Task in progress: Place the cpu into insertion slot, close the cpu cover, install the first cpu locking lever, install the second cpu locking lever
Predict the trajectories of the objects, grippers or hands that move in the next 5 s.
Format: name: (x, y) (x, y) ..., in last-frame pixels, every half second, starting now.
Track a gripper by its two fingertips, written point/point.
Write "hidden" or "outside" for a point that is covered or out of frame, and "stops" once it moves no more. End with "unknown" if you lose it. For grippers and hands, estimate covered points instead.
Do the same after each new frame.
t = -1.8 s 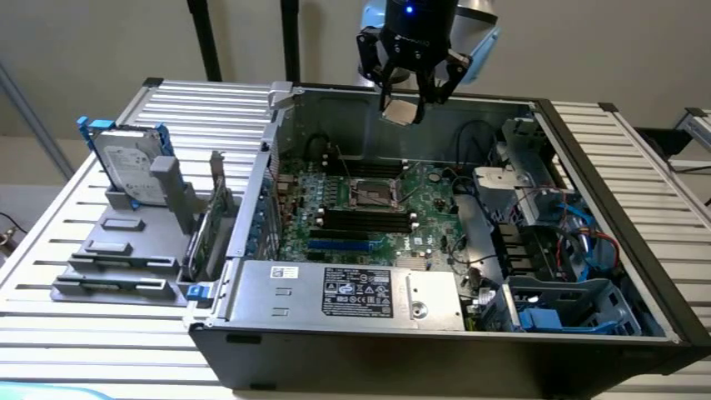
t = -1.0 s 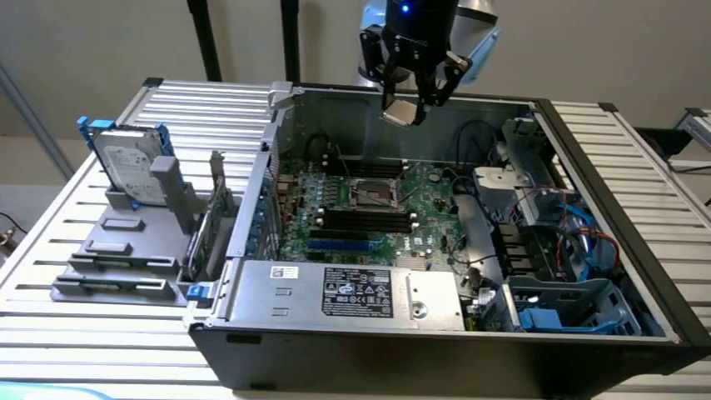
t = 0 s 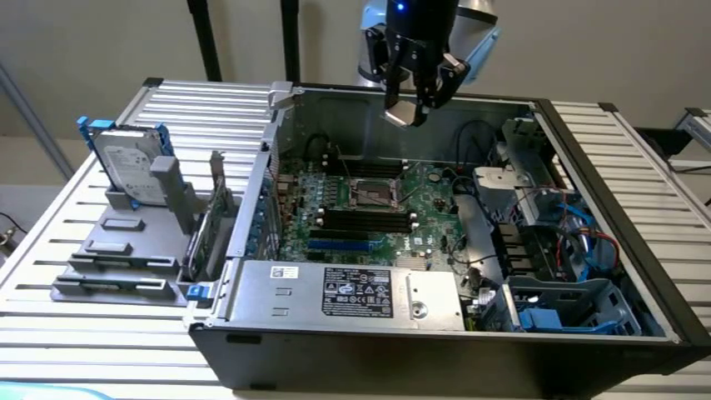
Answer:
gripper: (417, 122)/(392, 107) (417, 123)/(394, 107) (417, 123)/(396, 107) (417, 124)/(398, 107) (416, 125)/(399, 108) (414, 126)/(399, 108) (412, 127)/(399, 109) (409, 128)/(398, 110) (407, 129)/(398, 111) (404, 132)/(397, 113) (402, 135)/(396, 116)

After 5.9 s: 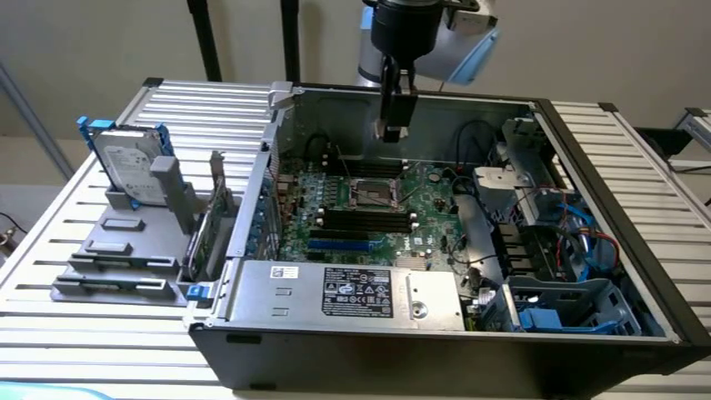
square silver CPU: (390, 129) (387, 134) (384, 139) (382, 143) (381, 148) (381, 152) (381, 157) (381, 161) (381, 165) (381, 170) (380, 174)
gripper: (391, 139)/(388, 121) (384, 142)/(381, 124) (383, 147)/(380, 129) (382, 152)/(380, 134) (382, 157)/(380, 139) (382, 162)/(380, 143) (382, 167)/(380, 148) (383, 172)/(380, 153) (383, 176)/(380, 157) (382, 181)/(380, 162) (381, 185)/(379, 166)

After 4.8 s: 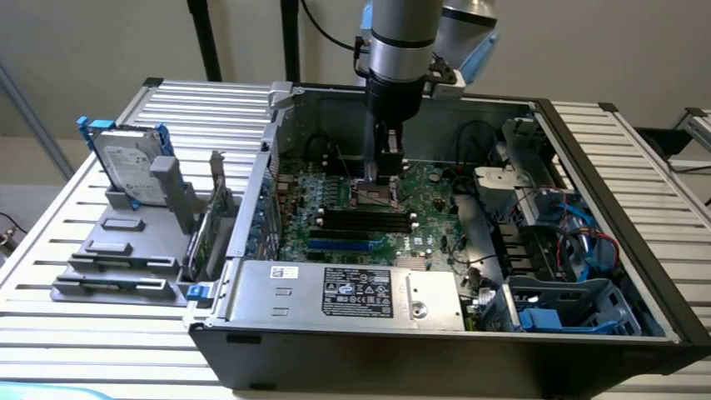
square silver CPU: (381, 172) (380, 176) (379, 178) (379, 181) (378, 183) (377, 185) stops
gripper: (382, 183)/(379, 165) (381, 187)/(379, 169) (380, 190)/(378, 172) (379, 192)/(376, 173) (377, 194)/(375, 175) (376, 197)/(374, 178) (375, 199)/(373, 180) stops

